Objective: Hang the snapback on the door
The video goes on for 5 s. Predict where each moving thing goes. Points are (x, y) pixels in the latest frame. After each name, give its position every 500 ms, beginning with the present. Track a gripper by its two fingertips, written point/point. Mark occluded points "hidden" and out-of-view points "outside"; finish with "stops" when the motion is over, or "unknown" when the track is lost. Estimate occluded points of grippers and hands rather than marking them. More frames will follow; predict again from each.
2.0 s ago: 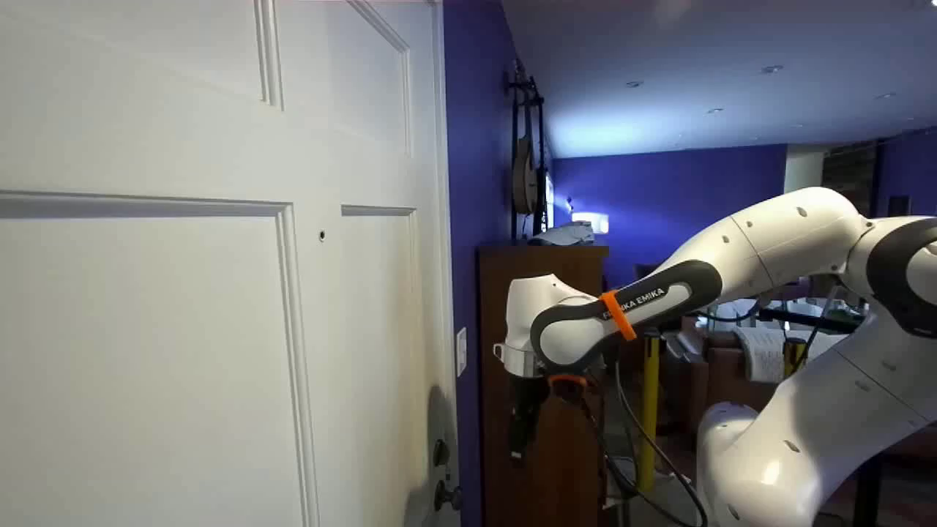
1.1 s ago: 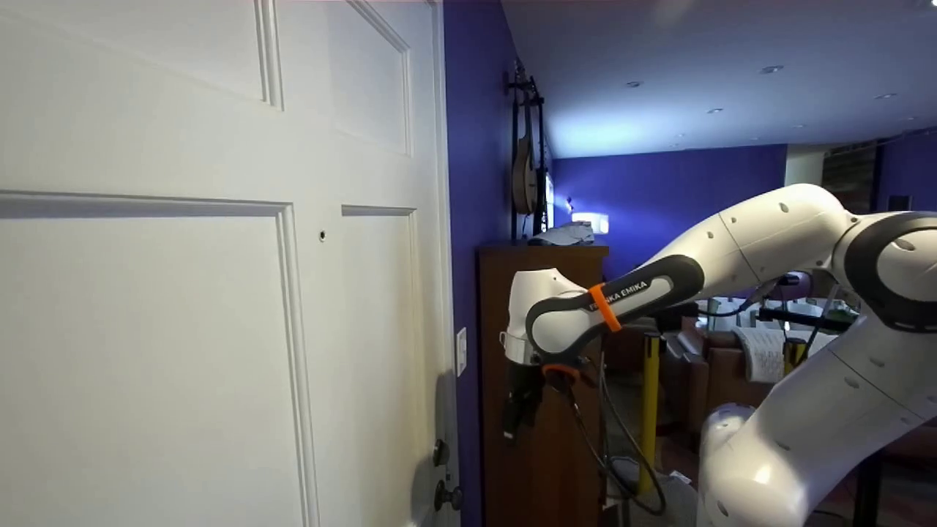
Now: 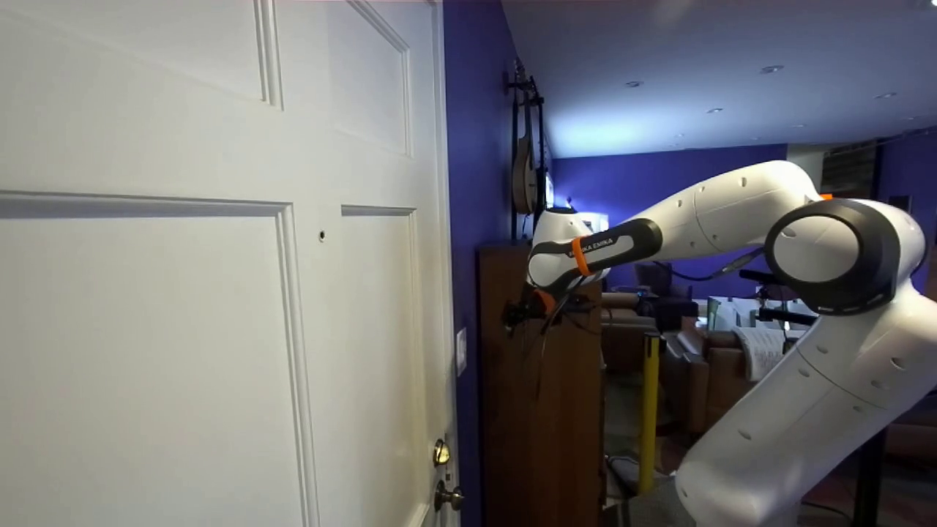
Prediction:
gripper: (542, 336)/(511, 337) (566, 295)/(535, 292) (566, 286)/(536, 281) (571, 248)/(543, 238) (575, 230)/(550, 217) (582, 227)/(559, 213) (589, 229)/(567, 214) (584, 234)/(565, 217) (585, 234)/(574, 226) (573, 231)/(573, 231) (560, 224)/(560, 224)

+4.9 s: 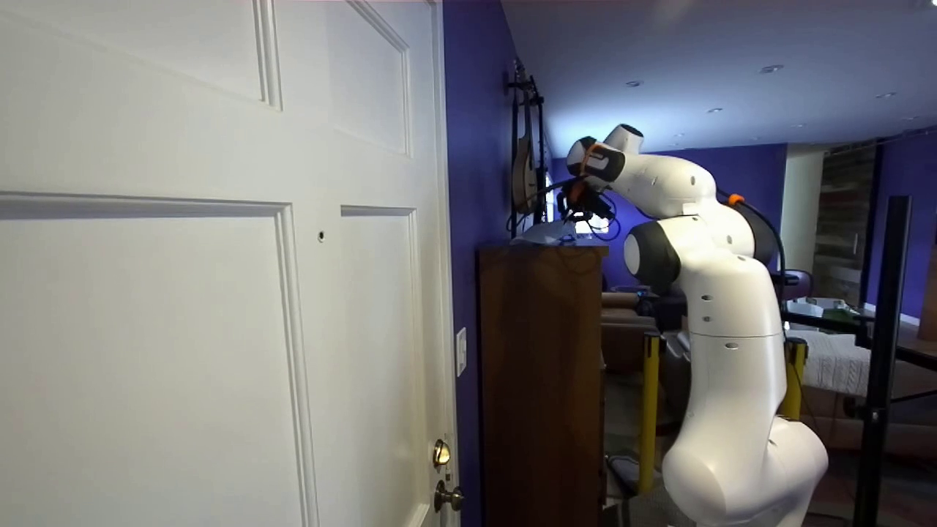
white snapback cap: (553, 234) (545, 241) (531, 255) (532, 269) (533, 284) (523, 303) (532, 329) (536, 369) (522, 411) (505, 450) (501, 455)
gripper: (562, 226)/(561, 225) (548, 216)/(547, 216) (532, 227)/(531, 226) (526, 254)/(526, 253) (527, 260)/(526, 260) (511, 273)/(511, 273) (527, 291)/(527, 290) (536, 325)/(535, 324) (529, 363)/(529, 362) (508, 401)/(509, 401) (503, 405)/(504, 404)

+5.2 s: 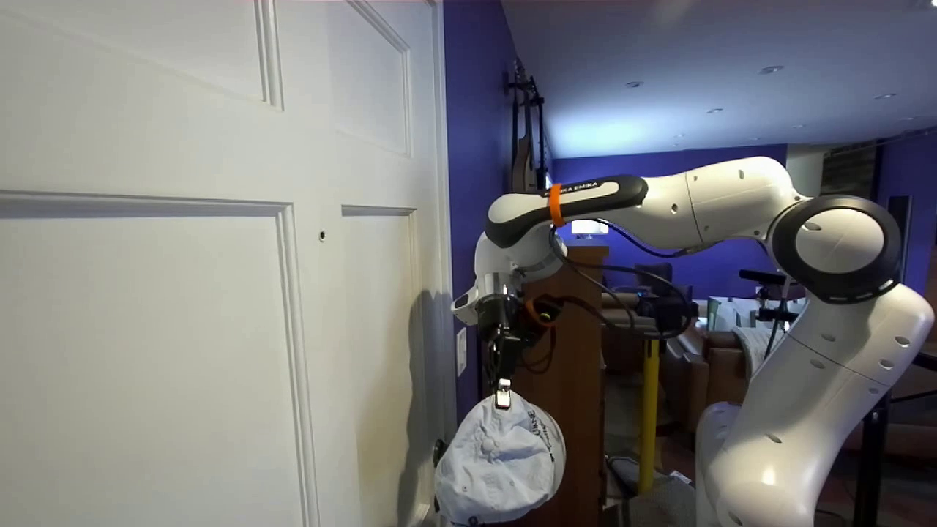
white snapback cap: (499, 457) (471, 476) (435, 495) (407, 506) (385, 514) (381, 516) (385, 518) (392, 520) (398, 522) (403, 524) hidden
gripper: (503, 409)/(503, 409) (482, 429)/(483, 428) (452, 449)/(452, 449) (419, 460)/(420, 460) (391, 476)/(391, 476) (379, 486)/(379, 486) (380, 486)/(380, 487) (393, 490)/(393, 491) (403, 498)/(403, 498) (414, 503)/(414, 505) (417, 497)/(416, 504)

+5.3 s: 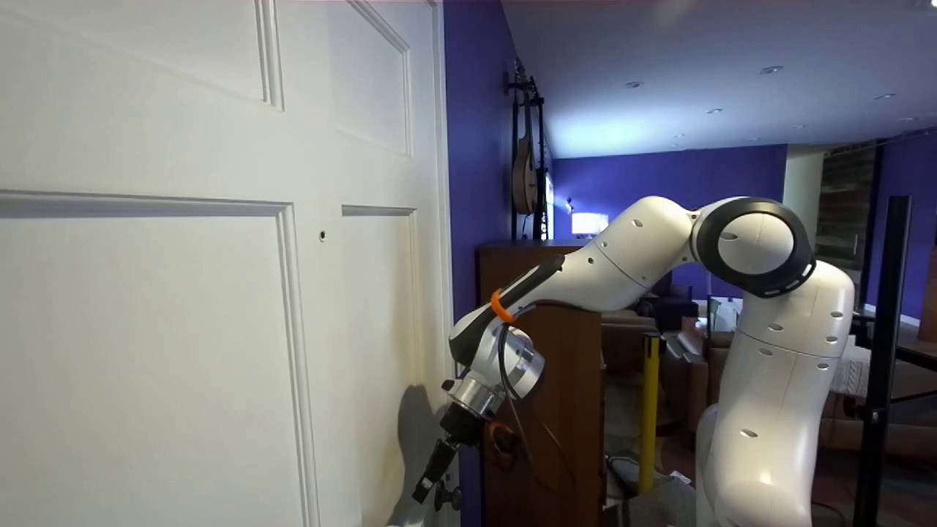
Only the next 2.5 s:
gripper: (420, 492)/(417, 500) (426, 481)/(422, 480) (449, 446)/(447, 439) (484, 400)/(484, 388) (505, 354)/(505, 341) (513, 318)/(515, 304)

